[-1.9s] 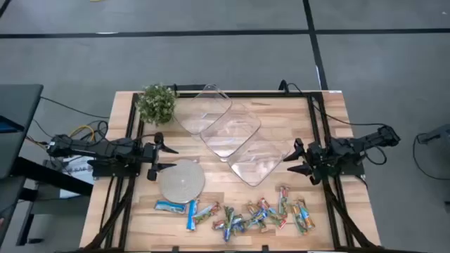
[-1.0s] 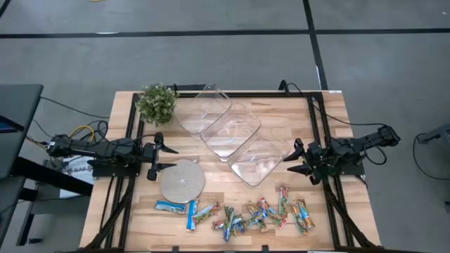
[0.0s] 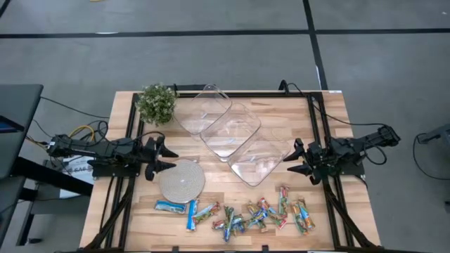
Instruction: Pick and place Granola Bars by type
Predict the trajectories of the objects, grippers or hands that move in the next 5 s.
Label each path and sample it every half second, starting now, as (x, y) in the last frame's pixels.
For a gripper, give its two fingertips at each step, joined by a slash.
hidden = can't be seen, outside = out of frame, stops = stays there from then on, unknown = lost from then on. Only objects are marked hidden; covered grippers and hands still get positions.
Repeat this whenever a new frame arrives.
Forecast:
robot's left gripper: (179, 157)/(176, 165) (178, 161)/(175, 166) (178, 151)/(177, 160) (191, 148)/(191, 158) (197, 161)/(195, 172) (172, 190)/(168, 201) (164, 202)/(161, 213) (168, 204)/(166, 215) (173, 203)/(171, 214) (173, 205)/(172, 212) (173, 212)/(172, 214)

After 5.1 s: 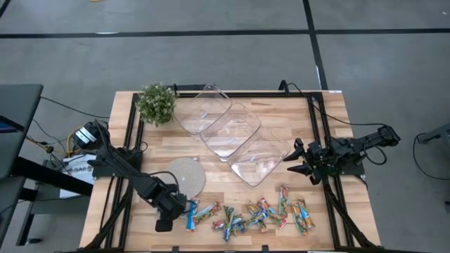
light blue granola bar: (174, 208) (191, 206) (216, 184) (225, 162) (226, 139) (221, 110) (211, 90) (209, 91) (205, 100) (200, 107) (202, 110)
robot's left gripper: (174, 215)/(174, 217) (195, 207)/(195, 209) (224, 181)/(224, 182) (229, 166)/(230, 167) (231, 142)/(231, 143) (224, 105)/(225, 106) (212, 86)/(213, 86) (212, 88)/(214, 88) (208, 101)/(209, 102) (203, 109)/(204, 110) (208, 115)/(209, 116)

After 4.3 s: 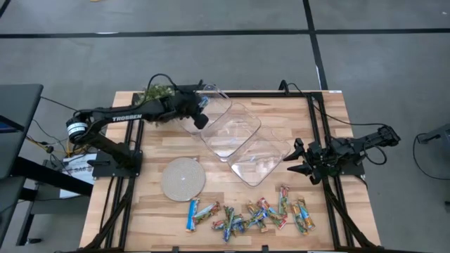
light blue granola bar: (200, 106) (202, 109) (203, 112) (205, 115) (207, 118) (209, 120) stops
robot's left gripper: (202, 107)/(203, 109) (205, 114)/(206, 115) (211, 117)/(212, 118) (211, 119)/(212, 120) (211, 119)/(213, 121) (212, 117)/(215, 120) (216, 101)/(219, 103) (227, 100)/(228, 103) (233, 123)/(234, 126) (225, 190)/(224, 194) (199, 215)/(200, 219)

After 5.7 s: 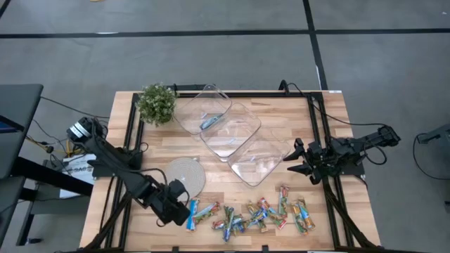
bright blue granola bar: (192, 214) (192, 214) (192, 214) (192, 214) (192, 214) (190, 214) (208, 214) (222, 206) (236, 198) (250, 190) (244, 145)
robot's left gripper: (181, 207)/(184, 210) (189, 213)/(194, 217) (193, 207)/(202, 213) (192, 206)/(202, 210) (190, 207)/(199, 211) (193, 209)/(196, 211) (213, 211)/(214, 212) (239, 201)/(239, 203) (257, 188)/(257, 191) (257, 181)/(257, 184) (254, 135)/(255, 136)

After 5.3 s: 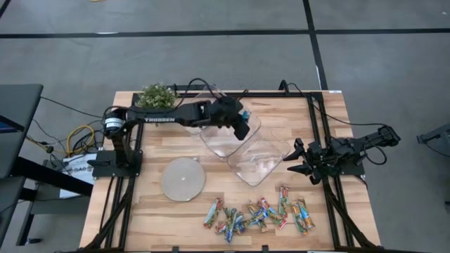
bright blue granola bar: (240, 119) (236, 120) (231, 128) (231, 137) (231, 142) (232, 145) stops
robot's left gripper: (246, 118)/(247, 120) (240, 122)/(241, 123) (235, 129)/(236, 130) (234, 136)/(235, 138) (235, 143)/(236, 144) (235, 143)/(237, 146) (239, 139)/(241, 143) (248, 136)/(250, 140) (243, 159)/(244, 165) (214, 196)/(214, 202) (208, 195)/(210, 201)

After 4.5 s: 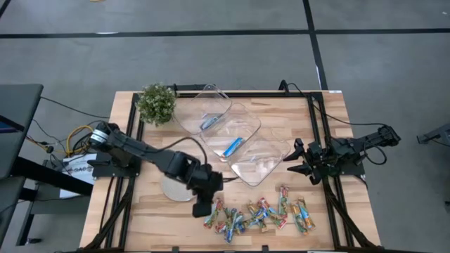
green and red granola bar: (213, 213) (213, 213) (213, 213) (213, 213) (213, 213) (213, 212) (213, 212) (214, 210) hidden hidden (221, 176)
robot's left gripper: (214, 196)/(214, 202) (208, 195)/(210, 201) (208, 199)/(212, 203) (213, 209)/(217, 213) (212, 207)/(219, 214) (211, 210)/(217, 217) (211, 209)/(215, 214) (216, 208)/(217, 210) (223, 191)/(224, 193) (225, 177)/(226, 179) (232, 166)/(233, 168)

